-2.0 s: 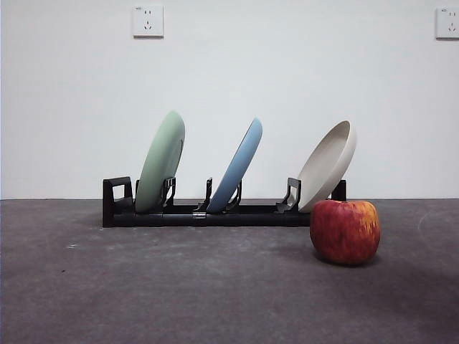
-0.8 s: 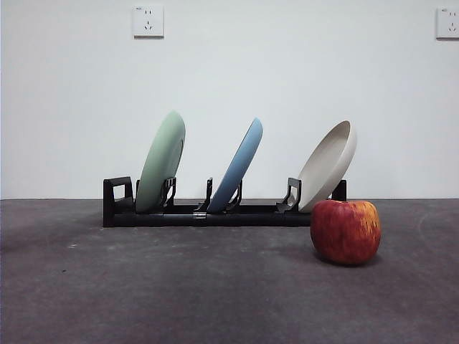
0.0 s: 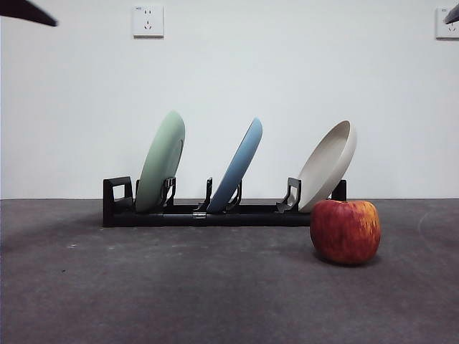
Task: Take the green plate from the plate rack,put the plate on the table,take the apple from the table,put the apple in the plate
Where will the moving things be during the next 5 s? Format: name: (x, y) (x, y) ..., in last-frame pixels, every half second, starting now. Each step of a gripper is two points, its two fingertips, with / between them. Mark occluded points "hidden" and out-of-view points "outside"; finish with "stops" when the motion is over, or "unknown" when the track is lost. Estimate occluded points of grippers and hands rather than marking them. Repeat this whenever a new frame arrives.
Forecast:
green plate: (161, 162) (161, 162) (161, 162) (161, 162) (161, 162) (163, 139) (169, 87) (156, 27) (120, 3) (188, 31) (174, 223)
left gripper: (57, 24)/(85, 0) (132, 44)/(163, 14) (149, 109)/(181, 90) (155, 121)/(183, 105) (162, 125)/(183, 117) (167, 102)/(179, 103) (169, 44)/(180, 46) outside outside outside (214, 231)/(217, 221)

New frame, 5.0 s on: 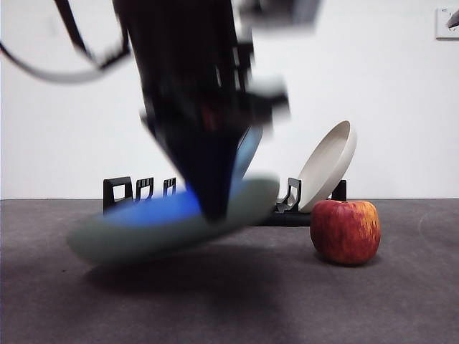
green plate: (174, 221) (190, 259) stops
red apple: (345, 232) (345, 232) (345, 232) (345, 232) (345, 230) (346, 226) (265, 172) (203, 201) (195, 234) stops
left gripper: (214, 228)/(216, 219) (226, 286)/(235, 273) (225, 210)/(244, 212) (207, 21)/(258, 20) outside outside outside outside outside outside outside
right gripper: (446, 24)/(448, 27) (446, 25)/(448, 28) (422, 27)/(440, 39) (338, 79)/(400, 104) (310, 186)/(370, 189) (313, 228)/(371, 218) (230, 188)/(291, 181) (166, 222)/(230, 209) (158, 259)/(223, 241) (151, 222)/(223, 211) (190, 85)/(255, 103)

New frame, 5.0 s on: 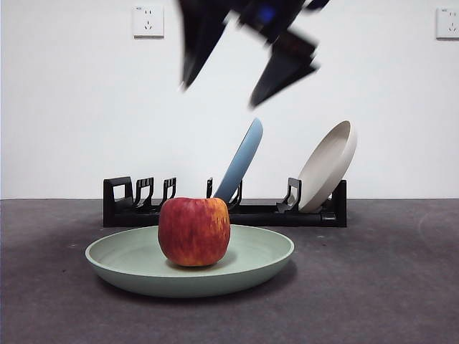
right gripper: (184, 88)/(252, 107) (301, 49)/(319, 57) (351, 91)/(359, 97) (366, 103)/(371, 108) (365, 103)/(370, 108) (366, 103)/(371, 108) (379, 83)/(384, 88) (415, 28)/(419, 32) outside outside outside

